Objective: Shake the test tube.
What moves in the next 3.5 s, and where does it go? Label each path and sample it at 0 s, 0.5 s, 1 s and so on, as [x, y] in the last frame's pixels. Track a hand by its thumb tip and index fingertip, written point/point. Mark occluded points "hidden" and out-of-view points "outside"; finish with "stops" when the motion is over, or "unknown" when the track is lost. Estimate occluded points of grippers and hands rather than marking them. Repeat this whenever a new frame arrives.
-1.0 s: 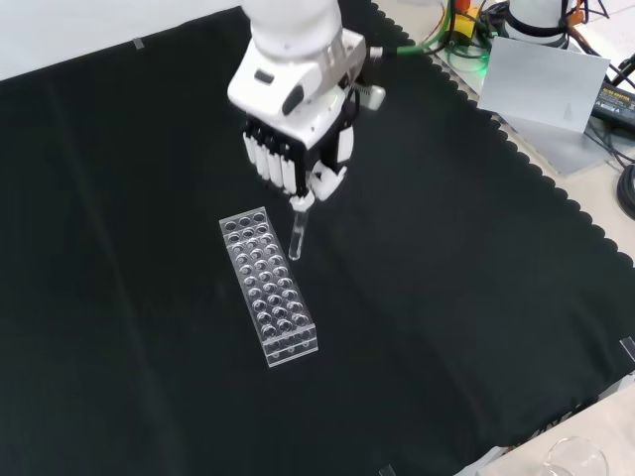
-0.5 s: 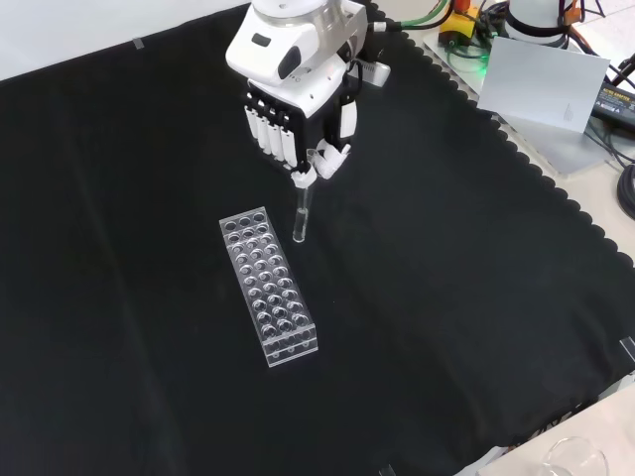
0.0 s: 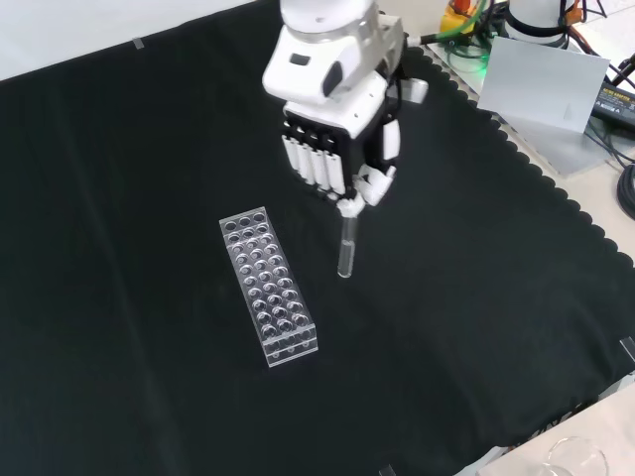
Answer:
clear glass test tube: [350, 227] [322, 213] [227, 142] [236, 147] [281, 192] [266, 176] [213, 115] [242, 147]
white five-fingered robot hand: [361, 185]/[349, 207] [335, 175]/[321, 195] [241, 112]/[224, 125] [249, 113]/[232, 128] [292, 152]/[278, 169] [278, 142]/[262, 158] [229, 86]/[211, 100] [254, 113]/[239, 128]

